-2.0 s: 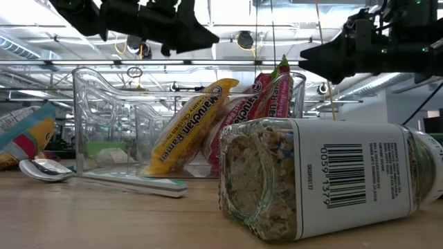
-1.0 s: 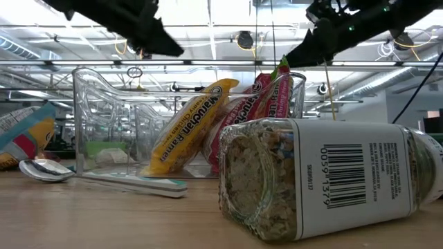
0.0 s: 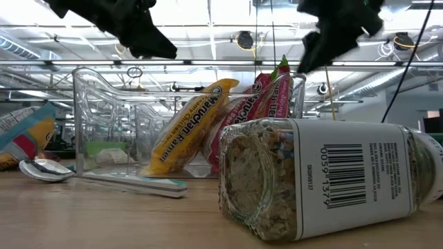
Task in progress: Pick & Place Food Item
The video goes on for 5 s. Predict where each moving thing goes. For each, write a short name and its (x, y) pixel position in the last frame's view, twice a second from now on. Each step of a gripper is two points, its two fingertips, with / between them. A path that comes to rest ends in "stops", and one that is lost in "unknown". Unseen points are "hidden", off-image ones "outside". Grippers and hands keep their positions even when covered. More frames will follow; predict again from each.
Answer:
small spice jar with tan lid: hidden hidden hidden hidden hidden hidden hidden hidden hidden (331, 91) (291, 53)
robot's left gripper: (178, 56)/(179, 51) (181, 49)/(181, 43) (182, 47)/(182, 41) (182, 46)/(182, 42) (181, 50)/(180, 45) (180, 52)/(179, 48) (179, 54)/(178, 50) (179, 54)/(178, 50) (179, 54)/(178, 49) (185, 41)/(185, 35) (194, 48)/(197, 41)
robot's right gripper: (302, 67)/(295, 71) (334, 90)/(320, 96) (323, 89)/(312, 93) (314, 94)/(314, 94) (324, 89)/(313, 103) (335, 131)/(321, 138) (340, 152)/(328, 150) (361, 173)/(347, 167) (365, 167)/(353, 164) (327, 94)/(324, 96) (290, 69)/(286, 68)

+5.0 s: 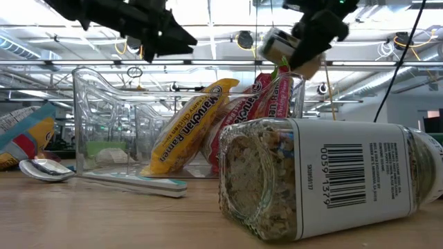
small spice jar with tan lid: (291, 53) (273, 44) (274, 45) (271, 50) (266, 55) (265, 56) (256, 52) (226, 42) (203, 40) (212, 42) (221, 33)
robot's left gripper: (194, 48)/(197, 41) (216, 58)/(222, 39) (250, 54)/(258, 21) (257, 53)/(267, 20) (255, 57)/(266, 24) (254, 56)/(263, 35) (252, 52)/(260, 33) (218, 36)/(222, 20) (200, 44)/(200, 31) (211, 39)/(209, 28) (215, 34)/(212, 19)
robot's right gripper: (290, 69)/(286, 68) (269, 62)/(266, 58) (269, 63)/(267, 58) (269, 66)/(267, 58) (262, 71)/(260, 62) (260, 69)/(259, 60) (262, 67)/(260, 54) (276, 48)/(273, 38) (269, 41)/(268, 52) (262, 44)/(256, 57) (250, 30)/(246, 39)

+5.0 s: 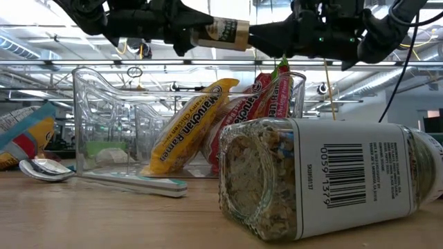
small spice jar with tan lid: (221, 33) (222, 28) (225, 24) (231, 25) (233, 24) (234, 26) (234, 32) (230, 50) (227, 67) (225, 83) (230, 90)
robot's left gripper: (215, 34)/(212, 19) (216, 27)/(213, 13) (217, 20)/(213, 7) (227, 20)/(223, 7) (228, 22)/(224, 9) (228, 26)/(225, 14) (223, 25)/(224, 5) (193, 25)/(192, 6) (178, 40)/(177, 25) (168, 63)/(172, 52) (163, 60)/(164, 50)
robot's right gripper: (250, 30)/(246, 39) (250, 19)/(247, 31) (249, 15)/(245, 30) (249, 16)/(244, 33) (249, 16)/(244, 33) (248, 21)/(245, 32) (250, 26)/(247, 36) (252, 43)/(252, 48) (239, 53)/(240, 55) (230, 68)/(232, 71) (235, 76)/(234, 80)

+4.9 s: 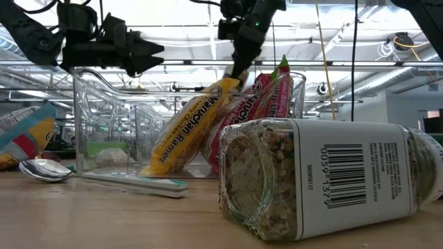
small spice jar with tan lid: (230, 91) (231, 89) (235, 101) (237, 107) (239, 110) hidden hidden hidden hidden hidden hidden
robot's left gripper: (165, 58)/(164, 47) (159, 65)/(161, 55) stops
robot's right gripper: (233, 77)/(232, 81) (238, 77)/(233, 79) (246, 88)/(236, 88) (253, 94)/(240, 94) (252, 96)/(237, 96) (254, 108)/(238, 107) (253, 116)/(237, 115) (254, 122)/(238, 121) (254, 122)/(238, 121) (250, 122)/(233, 120) (251, 121)/(234, 118)

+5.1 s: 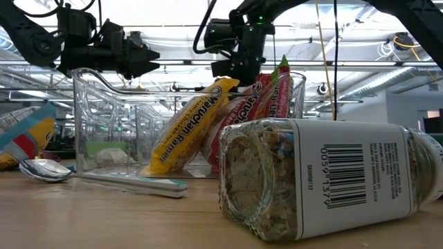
robot's right gripper: (251, 121)/(235, 118) (251, 121)/(235, 118) (250, 121)/(234, 118) (248, 121)/(233, 118) (246, 120)/(232, 117) (248, 121)/(232, 117) (248, 101)/(234, 97) (239, 81)/(236, 80) (225, 63)/(228, 60) outside/(259, 8) outside/(276, 16)

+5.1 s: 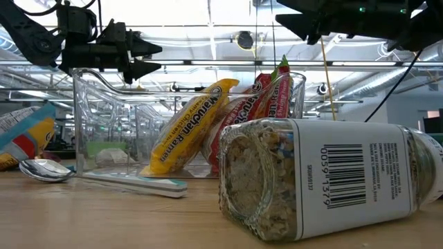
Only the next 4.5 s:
robot's left gripper: (162, 64)/(162, 48) (162, 64)/(162, 48) (162, 64)/(162, 48) (162, 64)/(162, 48) (162, 64)/(162, 48) (162, 64)/(162, 48) (162, 64)/(162, 48) (162, 64)/(162, 48) (161, 66)/(162, 46) (164, 95)/(162, 68)
robot's right gripper: outside/(276, 17) outside/(276, 17) outside/(276, 15) outside/(280, 1) outside/(280, 2) outside/(280, 1) outside/(279, 2) outside/(279, 3) outside/(278, 6) outside/(276, 12)

